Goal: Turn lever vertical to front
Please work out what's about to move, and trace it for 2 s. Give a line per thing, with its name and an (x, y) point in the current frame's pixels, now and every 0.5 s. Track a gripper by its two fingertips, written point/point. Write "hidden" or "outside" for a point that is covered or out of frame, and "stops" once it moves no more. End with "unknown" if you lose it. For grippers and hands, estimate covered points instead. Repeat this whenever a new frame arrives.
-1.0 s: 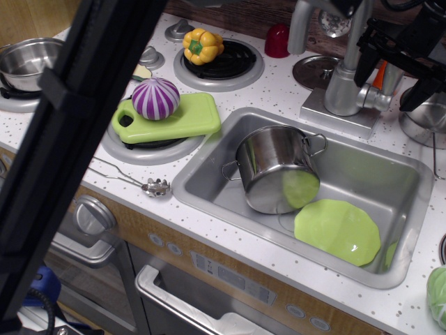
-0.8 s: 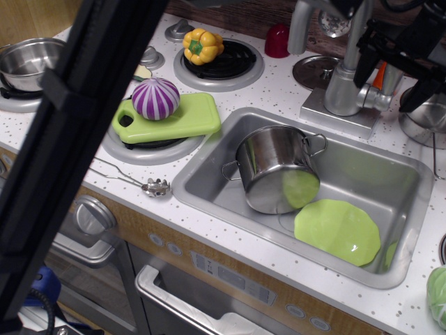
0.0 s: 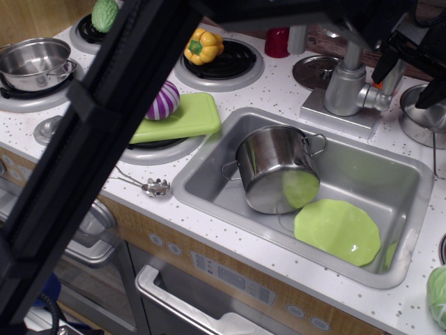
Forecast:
black gripper: (376, 81)/(420, 107) (374, 62)/(414, 85) (381, 66)/(406, 80) (374, 87)/(397, 99) (367, 133)/(380, 140)

